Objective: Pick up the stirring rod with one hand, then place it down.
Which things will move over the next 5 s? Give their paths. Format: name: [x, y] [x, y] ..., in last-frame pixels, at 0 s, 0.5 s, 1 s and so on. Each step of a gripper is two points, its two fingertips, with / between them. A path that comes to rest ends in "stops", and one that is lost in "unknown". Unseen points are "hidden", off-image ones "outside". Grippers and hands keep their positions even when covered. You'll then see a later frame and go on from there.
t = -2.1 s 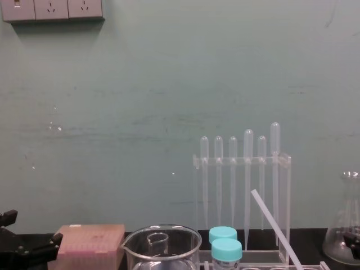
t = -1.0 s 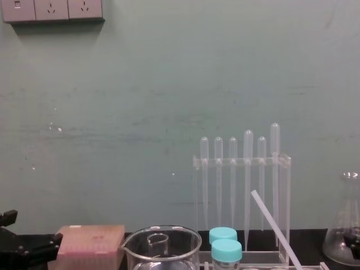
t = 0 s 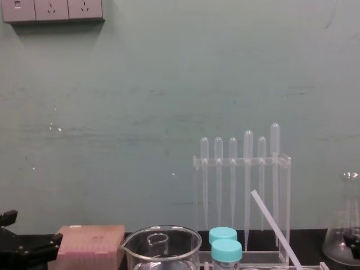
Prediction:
white stirring rod: [292, 256] [292, 256] [292, 256] [292, 256] [292, 256] [293, 256] [293, 256] [294, 246] [296, 202] [302, 145] [308, 176]
right gripper: [345, 239]/[359, 217] [308, 214]/[333, 191] [271, 189]/[306, 164] [250, 215]/[285, 196] [248, 229]/[282, 212] [253, 228]/[279, 215] [260, 225]/[276, 217] [267, 212]/[276, 208] [277, 156]/[285, 154] [290, 99]/[300, 97] [292, 134]/[301, 129]

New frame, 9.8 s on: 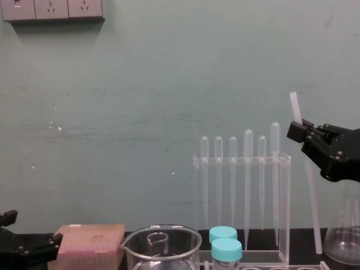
white stirring rod: [307, 172] [305, 187] [301, 213] [295, 241] [294, 246] [293, 252] [292, 256] stops
right gripper: [291, 129]/[301, 125] [286, 145]/[295, 140] [281, 174]/[290, 168] [271, 205]/[280, 199] [270, 211]/[278, 205] [265, 216]/[277, 205] [270, 203]/[292, 185] [298, 164]/[331, 145] [331, 192]/[355, 172] [345, 219]/[359, 198] [345, 217]/[359, 196]

